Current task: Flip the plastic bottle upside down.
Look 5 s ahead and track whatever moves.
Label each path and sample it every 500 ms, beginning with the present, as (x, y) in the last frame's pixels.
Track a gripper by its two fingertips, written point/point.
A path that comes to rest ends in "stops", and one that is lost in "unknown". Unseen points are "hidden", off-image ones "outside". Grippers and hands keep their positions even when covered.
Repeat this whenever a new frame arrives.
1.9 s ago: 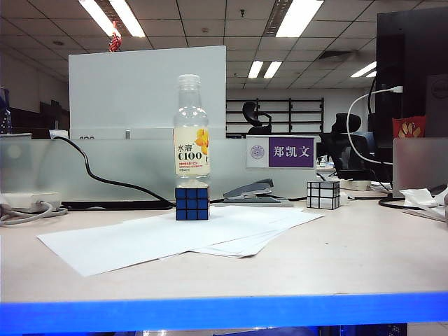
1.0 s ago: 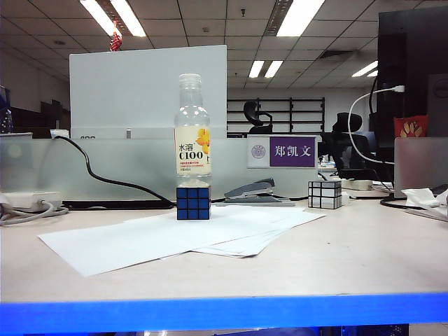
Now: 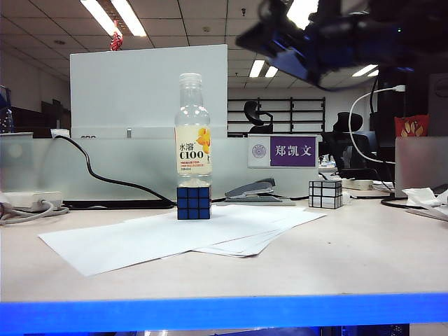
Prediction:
clear plastic bottle: (192, 132) (192, 132) (192, 132) (192, 132) (192, 132) (193, 131) (188, 82) (191, 16) hidden hidden hidden
robot's right gripper: (236, 39)/(265, 60) (191, 39)/(224, 50) (184, 75)/(220, 75) (174, 85)/(210, 85) (172, 99)/(207, 99) (181, 98)/(197, 98) (172, 69)/(184, 73) outside outside stops

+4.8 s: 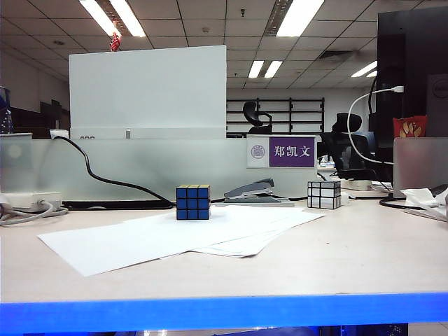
clear plastic bottle: hidden hidden hidden hidden hidden hidden hidden hidden (70, 5) (110, 9) (156, 53)
robot's left gripper: outside outside outside outside outside outside outside outside outside outside (173, 33)/(182, 21)

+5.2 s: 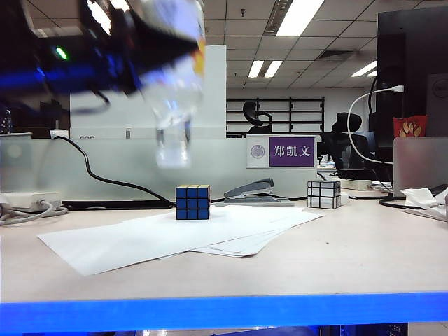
clear plastic bottle: (173, 73) (207, 119) (211, 133) (211, 155) (211, 159) (216, 153) (224, 154) (225, 158) stops
robot's left gripper: (188, 59)/(197, 48) (222, 103)/(230, 96) (224, 121)/(233, 114) (223, 138)/(233, 133) (224, 144)/(233, 140) (227, 130)/(237, 127) (236, 137)/(246, 134) (236, 141)/(246, 138) (236, 141)/(246, 138) (235, 142)/(247, 137) (232, 143)/(254, 135)

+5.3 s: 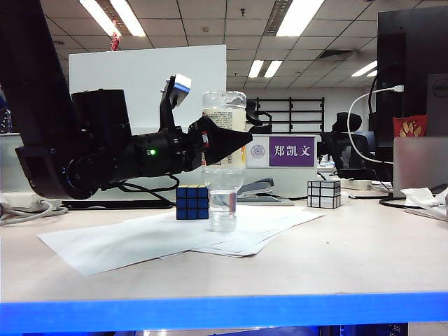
robot's left gripper: (233, 144)/(254, 135) (223, 108)/(245, 97) (217, 49)/(237, 33) outside outside outside outside outside outside outside outside

